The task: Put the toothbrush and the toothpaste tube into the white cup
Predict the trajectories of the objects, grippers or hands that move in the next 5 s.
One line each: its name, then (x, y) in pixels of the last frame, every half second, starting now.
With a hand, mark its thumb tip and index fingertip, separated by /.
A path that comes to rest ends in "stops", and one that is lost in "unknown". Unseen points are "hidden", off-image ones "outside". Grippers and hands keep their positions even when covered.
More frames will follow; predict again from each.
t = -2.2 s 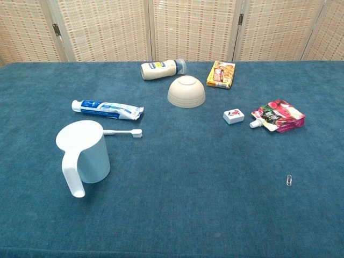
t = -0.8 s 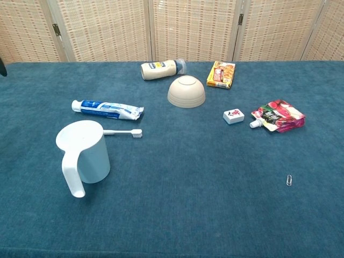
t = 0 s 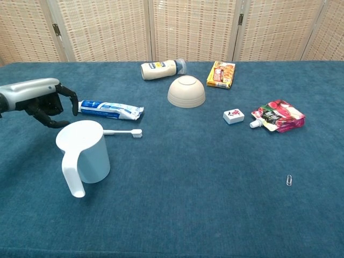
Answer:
white toothbrush: (110, 132) (110, 132) (110, 132) (110, 132) (106, 130) (94, 105) (89, 65) (103, 63) (101, 84) (89, 95) (94, 131)
black and silver robot hand: (68, 123)/(75, 114) (88, 132)/(95, 122) (100, 136)/(105, 127) (105, 137)/(109, 129) (104, 134)/(107, 128) (91, 110)/(94, 102) (85, 76)/(88, 68) (98, 81)/(104, 73) (96, 99)/(102, 91) (85, 108)/(91, 100) (78, 113)/(92, 103)

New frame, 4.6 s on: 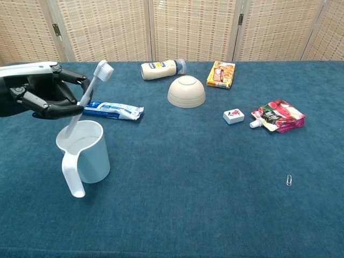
white toothbrush: (86, 97) (96, 140) (98, 133) stops
blue and white toothpaste tube: (108, 110) (108, 110) (108, 110) (108, 110) (108, 110) (108, 110) (108, 109) (102, 95) (68, 64) (33, 52) (31, 72)
black and silver robot hand: (82, 109)/(88, 101) (77, 113)/(93, 103) (62, 79)/(87, 66) (62, 75)/(77, 67) (81, 93)/(93, 84) (93, 110)/(105, 98) (101, 115)/(109, 103) (98, 101)/(102, 88) (71, 74)/(66, 59) (29, 57)/(37, 46) (24, 78)/(39, 67)

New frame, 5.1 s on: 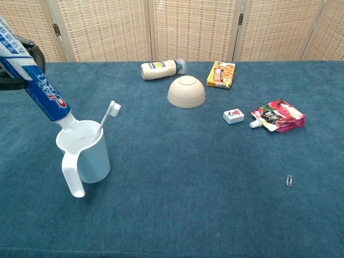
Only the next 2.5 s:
blue and white toothpaste tube: (32, 77) (47, 92) (66, 113) (87, 121) (90, 121) (90, 121)
black and silver robot hand: (25, 84)/(41, 73) (48, 109)/(62, 98) (62, 125)/(77, 109) (58, 120)/(83, 84) (19, 64)/(36, 47) outside

